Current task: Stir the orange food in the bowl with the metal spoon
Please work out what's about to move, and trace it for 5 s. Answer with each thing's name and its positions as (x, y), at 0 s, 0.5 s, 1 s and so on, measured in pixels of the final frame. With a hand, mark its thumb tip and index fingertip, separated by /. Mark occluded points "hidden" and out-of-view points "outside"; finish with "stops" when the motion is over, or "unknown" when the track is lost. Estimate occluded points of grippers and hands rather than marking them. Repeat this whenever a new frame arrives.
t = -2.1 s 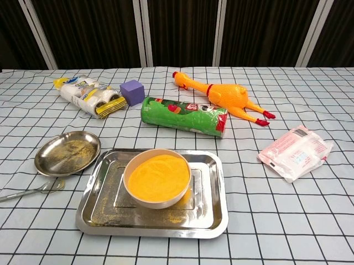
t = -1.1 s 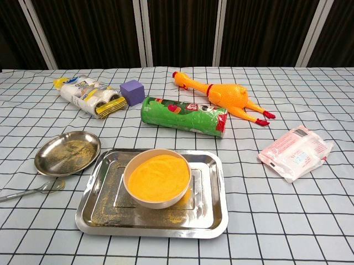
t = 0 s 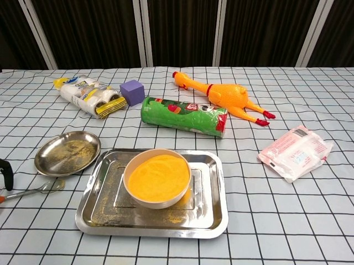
metal spoon: (32, 192) (32, 192) (32, 192) (29, 196) (19, 182) (39, 150) (102, 151) (137, 162) (139, 171) stops
robot hand: (4, 199)/(9, 189) (11, 200)/(15, 192) (12, 201)/(14, 194) (12, 202)/(14, 196) (2, 188)/(3, 181) (22, 153)/(25, 146) (84, 151)/(88, 145) (117, 161)/(120, 155) (122, 171)/(127, 162) (105, 155)/(110, 139) (107, 158)/(112, 149)

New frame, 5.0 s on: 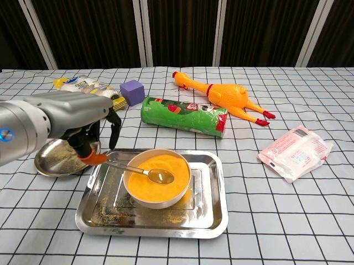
metal spoon: (139, 171) (139, 171) (139, 171) (139, 171) (139, 171) (139, 171) (139, 171) (139, 172) (138, 174) (137, 168) (134, 156)
robot hand: (107, 158)/(112, 149) (110, 163)/(116, 156) (115, 169)/(121, 162) (119, 172)/(124, 165) (119, 173)/(124, 165) (118, 171)/(123, 164) (119, 169)/(123, 164) (119, 171)/(123, 165) (120, 172)/(122, 167) (118, 167)/(118, 162) (115, 153)/(115, 148)

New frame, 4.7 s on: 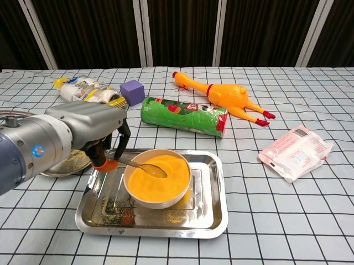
metal spoon: (135, 165) (133, 151) (135, 142) (142, 143) (145, 154) (146, 165) (144, 161) (144, 161) (145, 163) (140, 169) (136, 171)
robot hand: (117, 163)/(117, 159) (114, 145)/(114, 141) (116, 132)/(116, 128) (123, 132)/(125, 129) (127, 146)/(131, 142) (131, 158)/(134, 153) (128, 154)/(131, 149) (127, 153)/(129, 149) (126, 152)/(128, 148) (120, 158)/(120, 154) (116, 160)/(116, 157)

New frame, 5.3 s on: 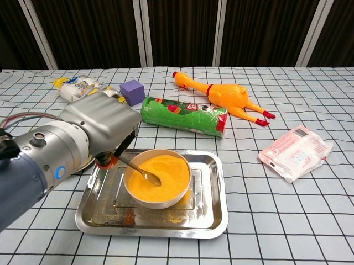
metal spoon: (136, 168) (144, 159) (123, 172) (123, 181) (131, 181) (141, 166) (131, 157) (135, 160) (135, 171) (129, 170) (127, 159)
robot hand: (117, 159)/(117, 155) (125, 151)/(124, 147) (100, 166)/(99, 161) (98, 176)/(97, 170) (109, 177)/(109, 172) (117, 165)/(116, 160) (109, 155)/(108, 149) (113, 158)/(113, 153) (113, 170)/(112, 164) (107, 168)/(106, 163) (106, 156)/(104, 151)

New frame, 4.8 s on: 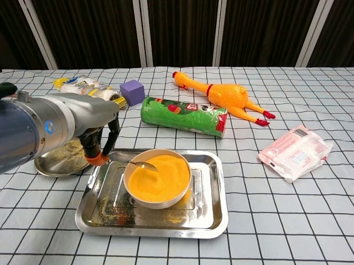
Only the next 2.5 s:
metal spoon: (128, 162) (126, 155) (84, 128) (45, 125) (47, 140) (52, 153)
robot hand: (107, 160)/(105, 155) (104, 151)/(102, 146) (63, 128)/(60, 123) (25, 129)/(21, 125) (27, 143)/(24, 139) (28, 155)/(29, 141)

